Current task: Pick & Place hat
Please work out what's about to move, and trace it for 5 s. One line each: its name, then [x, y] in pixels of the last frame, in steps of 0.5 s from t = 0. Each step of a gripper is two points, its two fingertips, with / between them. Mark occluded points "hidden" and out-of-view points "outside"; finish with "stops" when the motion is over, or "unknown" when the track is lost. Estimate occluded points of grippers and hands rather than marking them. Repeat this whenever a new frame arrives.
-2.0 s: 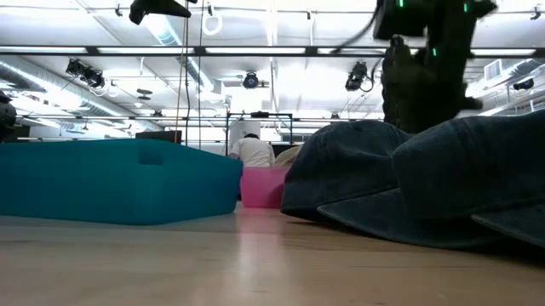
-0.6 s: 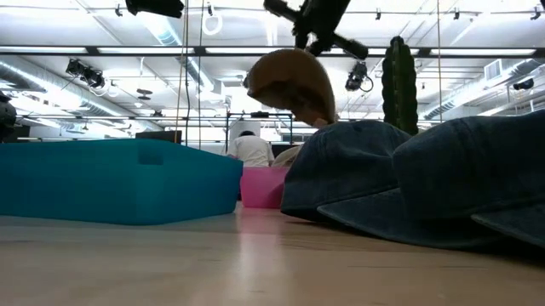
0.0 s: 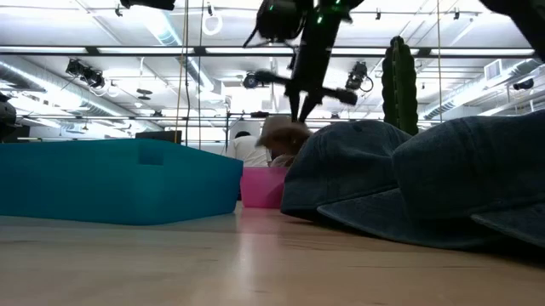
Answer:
tan baseball cap: [286, 141] [288, 152] [289, 161] [291, 165] stops
robot's left gripper: [174, 9]/[175, 3] [174, 9]/[175, 3] [174, 9]/[175, 3] [174, 9]/[175, 3] [174, 9]/[175, 3] [174, 9]/[175, 3] [174, 9]/[176, 2] outside outside [201, 4]/outside [201, 6]/outside
robot's right gripper: [293, 125]/[293, 125] [298, 139]/[298, 139] [301, 164]/[302, 165] [284, 162]/[296, 166] [281, 124]/[310, 136] [303, 63]/[328, 80] outside/[390, 18] outside outside/[441, 8] outside outside

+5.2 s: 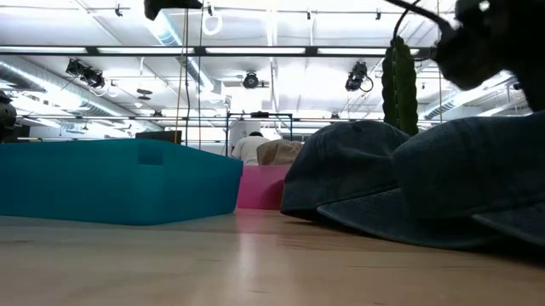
blue denim cap: [484, 174] [486, 181] [489, 187] [462, 102] [434, 17] [411, 15] [388, 12] [373, 9] [361, 5] [351, 2] [349, 2]
robot's left gripper: [201, 6]/outside [201, 7]/outside [201, 7]/outside [201, 7]/outside [201, 6]/outside outside outside outside outside outside outside
robot's right gripper: outside outside outside [508, 19]/[508, 20] outside outside outside outside outside outside outside

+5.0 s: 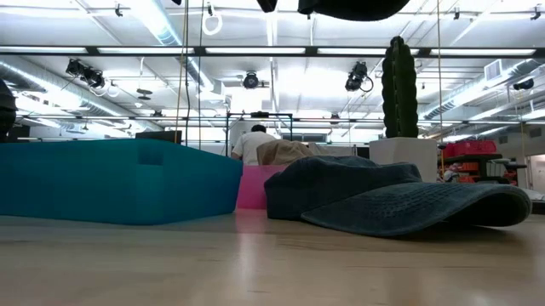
blue denim cap: [349, 2] [345, 1] [342, 1] [286, 15] [221, 34] [139, 65] [141, 82] [161, 96] [159, 105] [137, 123] [123, 143]
robot's left gripper: outside outside outside outside outside [184, 6]/[183, 5] [189, 21]/[189, 20] [220, 41]/[220, 40] [212, 57]/[212, 57] [188, 79]/[187, 79] [173, 120]/[172, 120]

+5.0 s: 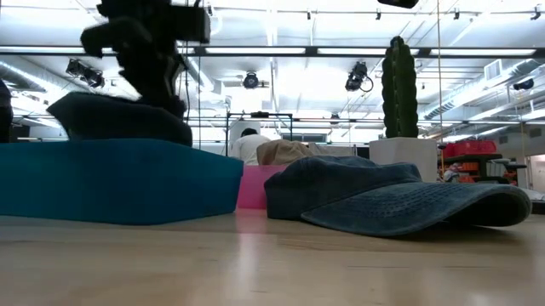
blue denim cap: [123, 143] [105, 154] [102, 159] [74, 171] [66, 168] [70, 165] stops
blue denim cap: [385, 196] [385, 196] [385, 196] [385, 196] [385, 196] [385, 196] [385, 196] [385, 196] [385, 196] [385, 196] [393, 188]
robot's left gripper: [173, 120]/[172, 120] [156, 134]/[155, 134] [150, 146]/[149, 147] [124, 159]/[123, 160] [117, 151]/[115, 152] [126, 122]/[119, 129] [143, 72]/[138, 70] outside outside outside outside
robot's right gripper: outside outside outside outside outside outside outside/[367, 2] [343, 23]/[372, 53] [348, 83]/[382, 99] [345, 123]/[382, 138] [346, 172]/[385, 188]

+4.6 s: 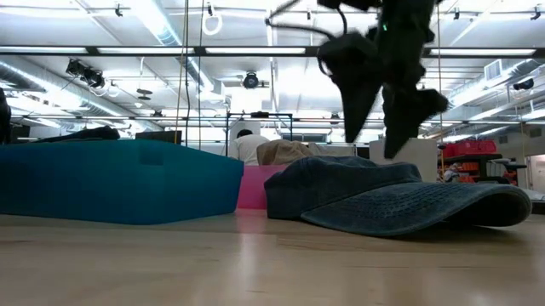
blue denim cap: [385, 196] [395, 186] [405, 175] [402, 136] [383, 55] [378, 20] [381, 18] [380, 16] [376, 12] [366, 12] [292, 45]
robot's right gripper: [346, 134]/[383, 149] [353, 180]/[390, 193] [381, 189]/[382, 190] [376, 61]/[376, 61] [361, 0]/[361, 0] outside outside outside outside outside outside

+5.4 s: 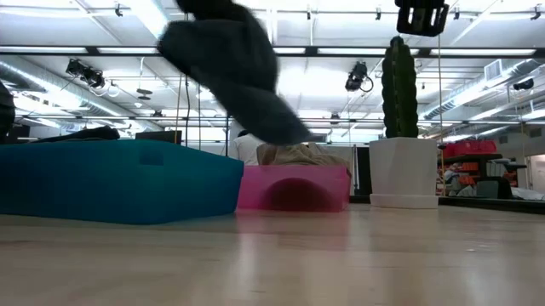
blue denim cap: [233, 71] [141, 75] [124, 88] [115, 93] [122, 116] [107, 137] [98, 148] [91, 155] [97, 152] [106, 147] [109, 145]
robot's left gripper: [245, 26]/[244, 24] [166, 36]/[165, 34] [159, 48]/[158, 46] [154, 46]/[153, 44] [163, 78]/[161, 77] [148, 112]/[146, 112] [160, 121]/[158, 122] [132, 150]/[128, 152] [147, 141]/[134, 148] [143, 96]/[131, 100] [152, 41]/[154, 24]

